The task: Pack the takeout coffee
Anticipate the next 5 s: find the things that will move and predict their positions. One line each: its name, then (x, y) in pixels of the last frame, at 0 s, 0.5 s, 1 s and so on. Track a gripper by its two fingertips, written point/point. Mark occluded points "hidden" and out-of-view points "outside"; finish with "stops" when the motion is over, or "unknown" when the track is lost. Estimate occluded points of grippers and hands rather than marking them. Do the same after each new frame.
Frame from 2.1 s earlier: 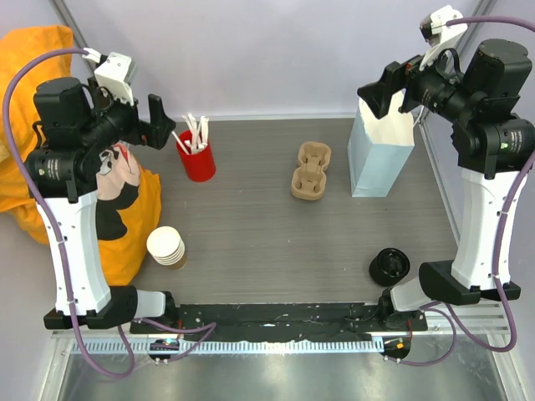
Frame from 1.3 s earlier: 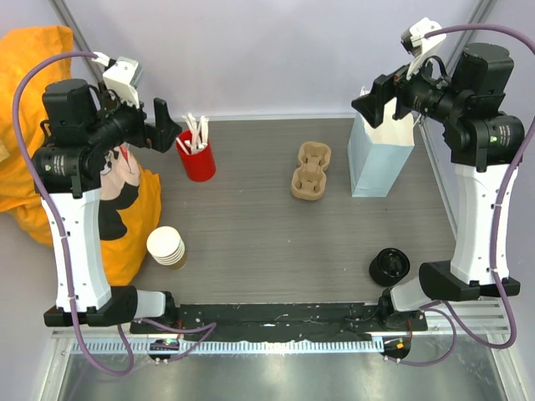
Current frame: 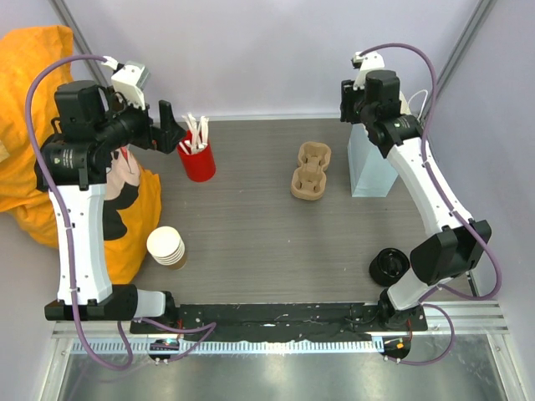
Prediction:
light blue paper bag: (380, 145) (377, 145) (366, 130) (338, 120) (289, 150) (252, 176) (245, 185) (241, 188) stops
robot's left gripper: (153, 120)/(186, 131) (154, 122)/(186, 132) (154, 124)/(186, 135) (146, 124)/(180, 134) (126, 122)/(164, 133) (118, 131)/(157, 143) (131, 141)/(166, 153) (162, 148)/(192, 162) (193, 145)/(216, 159) (199, 143)/(214, 152) (209, 149)/(213, 152)
robot's right gripper: (344, 106)/(357, 104) (356, 100)/(357, 100) (369, 72)/(370, 72) (350, 51)/(350, 51) (293, 80)/(293, 80) (241, 131)/(242, 131) (217, 151)/(236, 128) (278, 116)/(298, 98) (301, 147)/(319, 137) (287, 167)/(302, 158) (281, 180)/(296, 170)

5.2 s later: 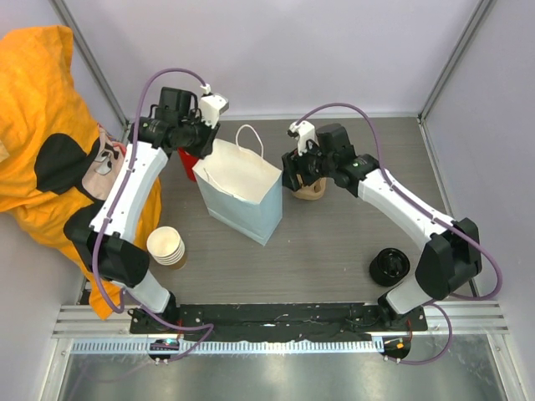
light blue paper bag: (239, 190) (238, 189) (238, 188) (238, 187) (239, 187) (244, 186) (250, 184) (250, 182) (246, 181) stops
robot's left gripper: (208, 148)/(212, 151) (214, 136)/(219, 140) (221, 131)/(228, 137) (222, 131)/(230, 137) (225, 134)/(232, 139) (235, 133)/(241, 138) (244, 130)/(250, 136) (247, 128)/(253, 134) (247, 124)/(257, 134) (249, 120)/(268, 140) (232, 105)/(258, 124)
robot's right gripper: (281, 182)/(295, 172) (281, 200)/(294, 188) (276, 212)/(285, 199) (284, 210)/(293, 188) (277, 217)/(278, 192) (275, 234)/(272, 209) (296, 217)/(298, 190) (280, 212)/(283, 190) (271, 230)/(268, 209) (262, 228)/(260, 205) (304, 195)/(309, 170)

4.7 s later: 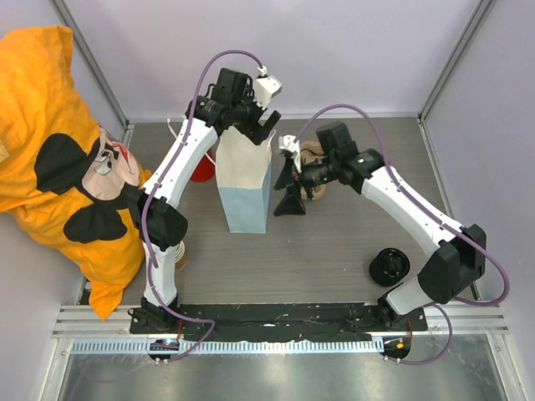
brown cardboard cup carrier: (310, 170) (310, 170) (310, 170) (310, 170) (310, 171) (309, 171) (309, 170) (310, 162) (311, 134) (309, 97) (264, 88)
robot's left gripper: (246, 116)/(267, 136) (211, 94)/(240, 111) (161, 125)/(195, 137) (156, 136)/(189, 145) (154, 138)/(186, 146) (155, 141)/(187, 149) (156, 141)/(188, 149) (158, 142)/(189, 149) (158, 142)/(189, 149) (166, 138)/(195, 146) (173, 137)/(200, 147)
robot's right gripper: (274, 212)/(274, 188) (313, 174)/(319, 154) (311, 165)/(315, 152) (311, 172)/(315, 157) (307, 176)/(311, 163) (307, 173)/(310, 164) (308, 171)/(310, 163) (309, 166)/(311, 158) (312, 141)/(316, 132) (310, 97)/(317, 86) (269, 85)/(276, 71)

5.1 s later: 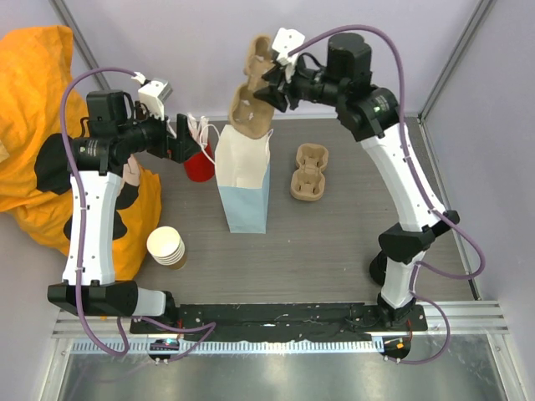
brown cardboard cup carrier: (255, 87) (239, 139) (240, 150) (247, 161) (252, 168) stops
robot's left gripper: (173, 136)/(200, 147) (174, 134)/(201, 144) (177, 134)/(203, 143) (185, 133)/(209, 142) (194, 134)/(218, 143) (198, 130)/(221, 140) (200, 130)/(223, 140) (201, 129)/(224, 139) (204, 129)/(227, 139) (200, 129)/(224, 139) (195, 129)/(221, 140)
robot's right gripper: (257, 92)/(263, 77) (238, 141)/(241, 128) (237, 158)/(239, 145) (243, 145)/(244, 142) (244, 141)/(245, 137) (240, 137)/(247, 120) (243, 126)/(259, 99) (249, 119)/(269, 92) (268, 115)/(286, 97) (269, 141)/(286, 130) (264, 138)/(279, 130)

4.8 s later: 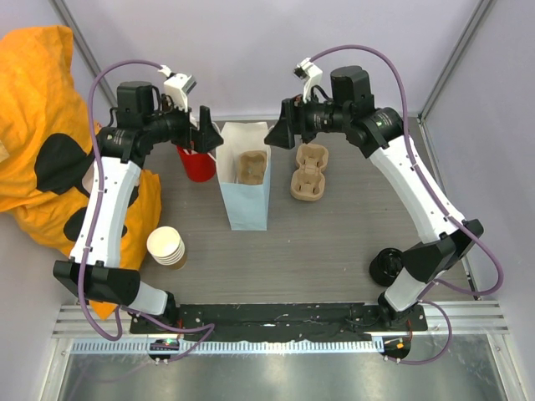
light blue paper bag: (244, 175) (244, 175) (244, 175) (244, 175) (248, 168) (246, 156) (242, 161) (244, 170) stops
brown cardboard cup carrier: (252, 168) (252, 168) (252, 168) (252, 168) (257, 162) (248, 153) (244, 161) (249, 172) stops
robot's left gripper: (197, 129)/(223, 139) (195, 130)/(218, 139) (197, 131)/(216, 139) (200, 132)/(213, 138) (208, 134)/(210, 135) (208, 99)/(209, 99) (217, 147)/(218, 147) (208, 119)/(219, 123) (201, 115)/(224, 124) stops
robot's right gripper: (266, 140)/(282, 131) (263, 136)/(277, 129) (262, 139)/(274, 133) (260, 140)/(270, 137) (263, 130)/(264, 130) (264, 109)/(264, 109) (265, 147)/(265, 147) (263, 135)/(265, 134) (262, 138)/(275, 131) (262, 137)/(277, 126) (275, 137)/(293, 115)

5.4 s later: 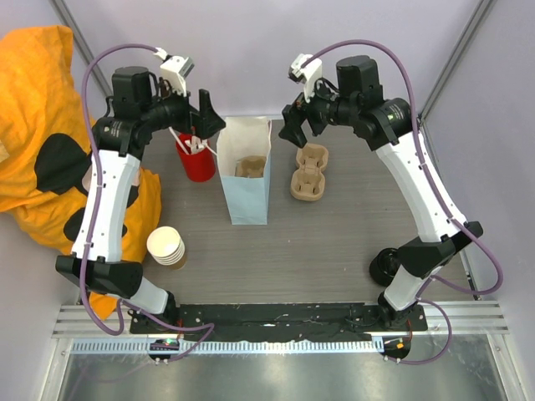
light blue paper bag: (245, 170) (245, 170) (245, 170) (245, 170) (245, 170) (247, 169) (248, 169) (247, 162) (245, 155) (242, 150) (242, 150)
robot's left gripper: (199, 112)/(225, 122) (195, 115)/(222, 129) (192, 125)/(221, 143) (185, 130)/(215, 147) (194, 134)/(212, 145) (197, 133)/(211, 141) (203, 132)/(208, 135) (209, 120)/(211, 121) (210, 101)/(213, 102) (214, 92)/(220, 95) (194, 90)/(226, 103)
robot's right gripper: (280, 134)/(298, 109) (282, 105)/(306, 81) (264, 113)/(283, 92) (260, 117)/(274, 98) (259, 123)/(267, 108) (258, 127)/(264, 114) (262, 124)/(266, 117) (268, 117)/(273, 110) (274, 104)/(281, 98) (282, 97)/(290, 90) (302, 94)/(323, 81)

